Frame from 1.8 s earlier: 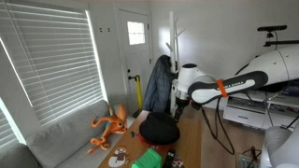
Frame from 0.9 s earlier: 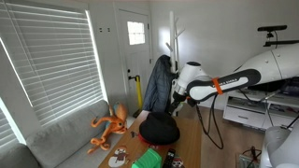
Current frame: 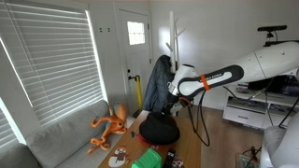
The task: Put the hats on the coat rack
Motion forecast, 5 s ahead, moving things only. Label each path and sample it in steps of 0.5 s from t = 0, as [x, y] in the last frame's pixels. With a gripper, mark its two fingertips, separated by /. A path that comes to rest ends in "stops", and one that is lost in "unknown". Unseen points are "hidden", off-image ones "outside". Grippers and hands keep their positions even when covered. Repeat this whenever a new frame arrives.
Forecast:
black hat: [159, 128] [159, 127] [155, 120] [152, 110] [151, 106] [154, 96] [157, 75] [156, 61] [159, 54] [165, 49] [169, 51]
gripper: [166, 113]/[163, 116] [163, 114]/[162, 114] [159, 108]/[159, 108] [156, 97]/[156, 97] [157, 93]/[157, 93] [158, 87]/[158, 88] [163, 64]/[163, 64] [161, 52]/[160, 52] [163, 44]/[162, 44] [169, 42]/[169, 42] [175, 43]/[174, 43]

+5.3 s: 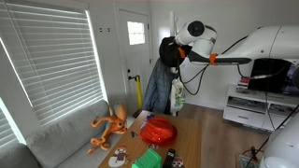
gripper: [175, 44]/[173, 45] [175, 46]/[167, 47] [167, 56]/[155, 57] [161, 73]/[151, 74] [161, 89]/[154, 91] [166, 96]/[160, 100] [167, 100]/[161, 104] [168, 110]/[163, 115] [166, 114]/[162, 120] [164, 117]/[161, 122] [160, 118]/[159, 120]

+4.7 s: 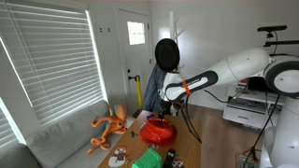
shiny red hat: [158, 131] [155, 127] [154, 110] [152, 98] [152, 95] [154, 86] [157, 72] [159, 59] [163, 54] [166, 51] [166, 52]
gripper: [162, 118]/[160, 122] [158, 115]/[158, 116] [156, 100]/[155, 100] [156, 84]/[155, 84] [155, 83]/[155, 84] [158, 79]/[157, 79] [159, 62]/[159, 62] [164, 49]/[163, 50] [169, 44]/[168, 44] [171, 45]/[171, 46] [171, 46]/[171, 46]

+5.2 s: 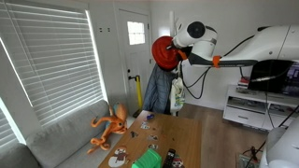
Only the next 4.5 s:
gripper: [171, 46]/[171, 47] [173, 48]/[172, 48] [172, 51]/[171, 51] [173, 53]/[172, 53] [177, 51]/[176, 51] [176, 54]/[173, 56] [178, 54]/[169, 58] [178, 54]/[167, 57] [179, 56]/[167, 59] [179, 57]/[166, 60]

